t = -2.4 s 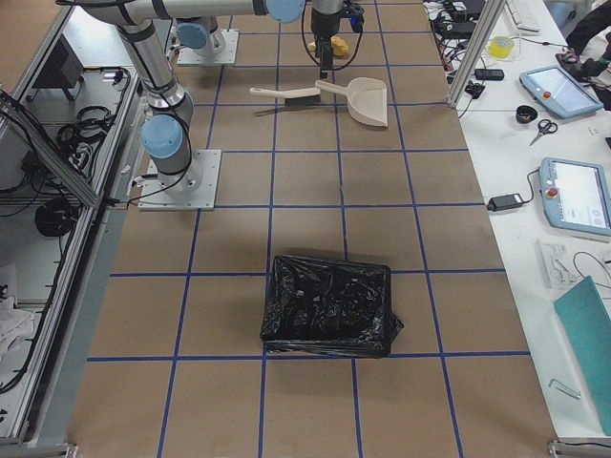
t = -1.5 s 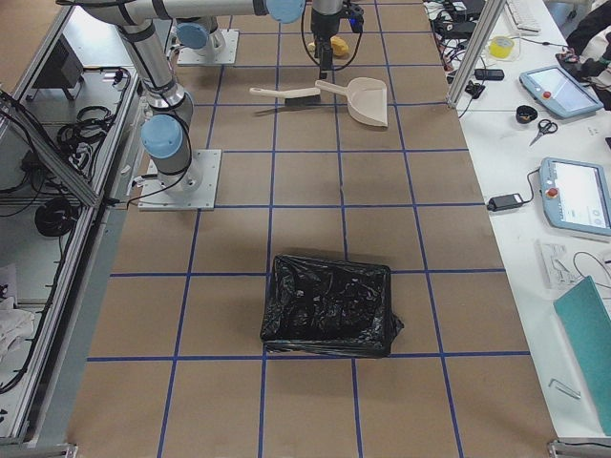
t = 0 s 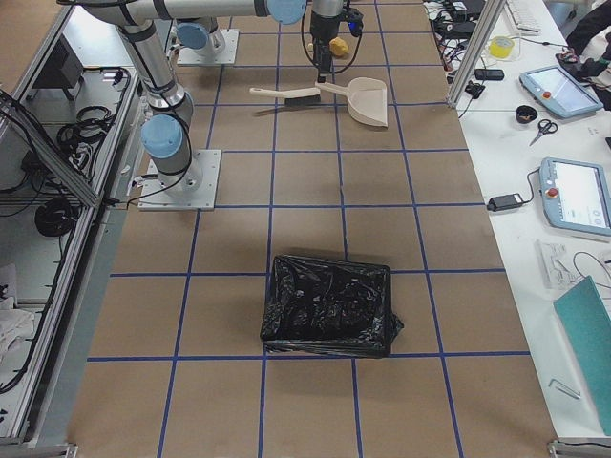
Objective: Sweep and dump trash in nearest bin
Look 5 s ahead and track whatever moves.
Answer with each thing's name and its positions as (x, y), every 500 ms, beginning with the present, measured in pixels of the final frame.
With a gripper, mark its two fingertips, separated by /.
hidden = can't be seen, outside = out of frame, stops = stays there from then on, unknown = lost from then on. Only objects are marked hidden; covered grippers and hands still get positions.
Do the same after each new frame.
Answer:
robot's left gripper: outside outside outside outside outside outside outside/(363, 10) (367, 30)/(367, 43) (362, 57)/(361, 70) (349, 77)/(346, 90) (337, 84)/(332, 96)
robot's right gripper: (317, 64)/(321, 82) (316, 64)/(321, 82) (316, 64)/(321, 82) (316, 64)/(321, 82) (311, 70)/(315, 89) (302, 75)/(306, 93) (288, 65)/(292, 84) (274, 65)/(279, 82) (274, 73)/(276, 89) (274, 81)/(275, 95) (270, 88)/(272, 100)

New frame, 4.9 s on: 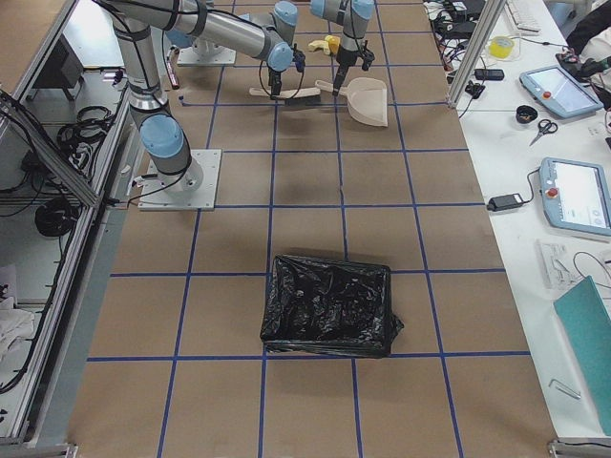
beige hand brush with dark bristles: (290, 95) (290, 95) (290, 95) (292, 93) (303, 87) (313, 81) (327, 74) (340, 67) (341, 62) (342, 57) (342, 52)
beige dustpan: (363, 99) (370, 93) (378, 87) (382, 77) (373, 48) (364, 19) (355, 2) (347, 6) (340, 12) (333, 17) (328, 22)
robot's left gripper: (338, 84)/(334, 96) (330, 87)/(327, 94) (330, 87)/(328, 91) (352, 63)/(350, 68) (363, 16)/(361, 20) outside outside outside outside outside outside
robot's right gripper: (271, 87)/(272, 100) (267, 89)/(268, 100) (266, 94)/(266, 98) (267, 93)/(268, 97) (273, 91)/(274, 95) (283, 81)/(283, 85) (304, 73)/(305, 77) (317, 68)/(318, 72) (320, 59)/(321, 63) (316, 49)/(316, 53) (317, 45)/(316, 49)

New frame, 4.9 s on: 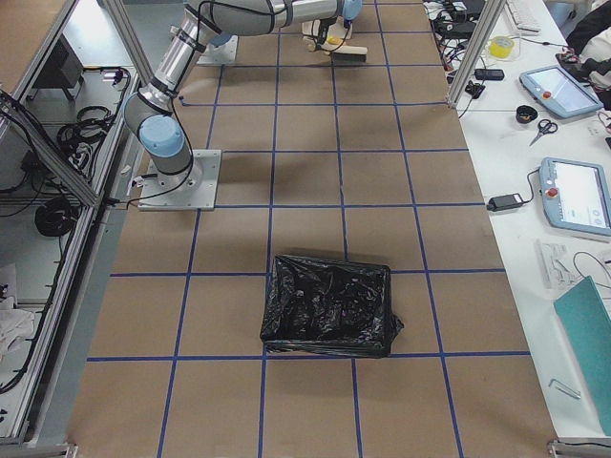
beige hand brush with dark bristles: (343, 52) (339, 48) (335, 44) (331, 39) (331, 31) (331, 20) (330, 9) (326, 18) (321, 31) (317, 37) (316, 27)
orange-brown lump of trash: (339, 46) (339, 42) (340, 38) (340, 33) (342, 27) stops
yellow sponge piece: (332, 40) (331, 36) (330, 33) (329, 29) (329, 25) stops
pale yellow curved scrap: (319, 46) (317, 43) (315, 40) (313, 37) (313, 35) (313, 34) (313, 34) (313, 34) (313, 34) (313, 34) hidden
robot's right gripper: (318, 45)/(317, 49) (311, 43)/(311, 46) (303, 37)/(303, 41) (303, 30)/(303, 35) (305, 23)/(304, 28) (302, 11)/(302, 16) outside/(300, 3) (291, 5)/(290, 10) (291, 30)/(289, 34) (292, 30)/(291, 34) (291, 20)/(289, 24)

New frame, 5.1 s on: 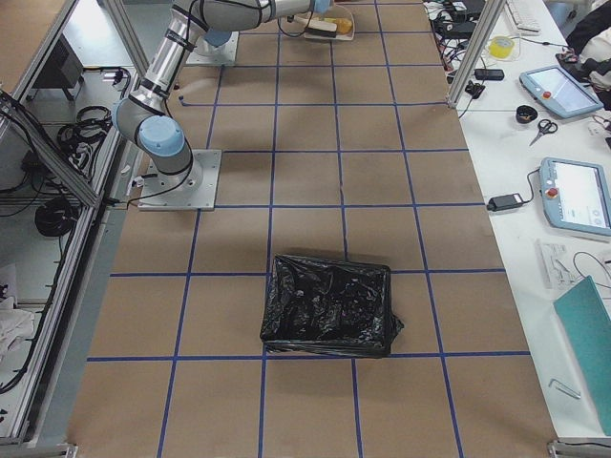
beige hand brush with dark bristles: (316, 26) (318, 21) (322, 23) (333, 39) (336, 54) (332, 68) (312, 78) (292, 88) (284, 92) (281, 94) (279, 96)
beige dustpan: (329, 23) (329, 23) (330, 22) (334, 20) (343, 11) (350, 3) hidden hidden hidden hidden hidden
orange-brown lump of trash: (342, 26) (342, 26) (343, 25) (346, 24) (353, 12) (359, 2) hidden hidden hidden hidden hidden
yellow sponge piece: (328, 22) hidden hidden (331, 19) (339, 10) (345, 2) hidden hidden hidden hidden hidden
robot's right gripper: (291, 19)/(290, 23) (292, 12)/(291, 17) (294, 13)/(293, 17) (304, 31)/(303, 36) (322, 51)/(321, 55) (306, 66)/(306, 70) (280, 83)/(280, 87) (262, 90)/(262, 94) (258, 91)/(258, 95) stops

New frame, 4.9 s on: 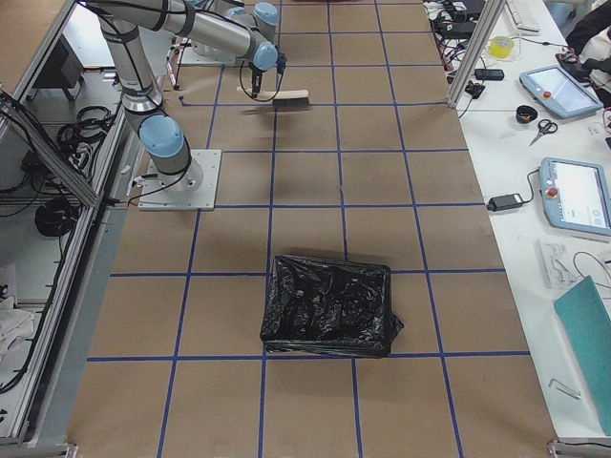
beige dustpan: hidden hidden hidden hidden hidden hidden hidden hidden (392, 13) (383, 34) (373, 58)
robot's left gripper: outside outside outside outside outside outside outside outside outside/(353, 3) (345, 31)/(343, 36) (333, 54)/(332, 59)
robot's right gripper: (254, 94)/(254, 98) (254, 89)/(254, 100) (258, 79)/(258, 93) (278, 58)/(280, 74) (305, 56)/(308, 72) (325, 59)/(328, 77) (330, 47)/(333, 66) (324, 49)/(327, 68) (322, 55)/(326, 73) (324, 59)/(328, 76) (323, 60)/(327, 77)

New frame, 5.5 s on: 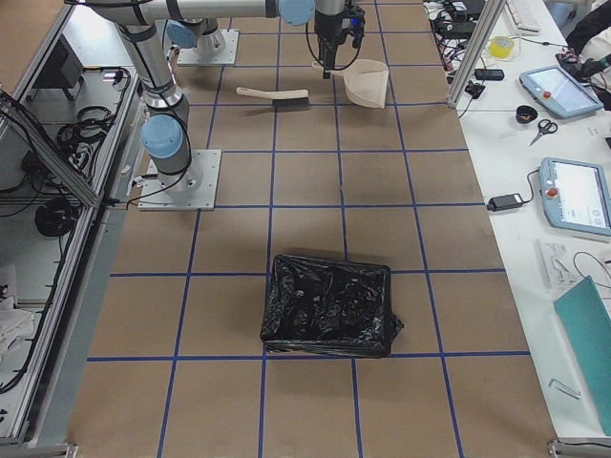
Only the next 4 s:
beige dustpan: (363, 81) (358, 89) (354, 95) stops
robot's left gripper: (326, 70)/(325, 74) (320, 80)/(319, 84) (318, 84)/(317, 88) (320, 87)/(319, 92) (320, 89)/(319, 94) (319, 90)/(318, 95) (320, 85)/(320, 94) (328, 70)/(328, 83) (337, 42)/(338, 55)

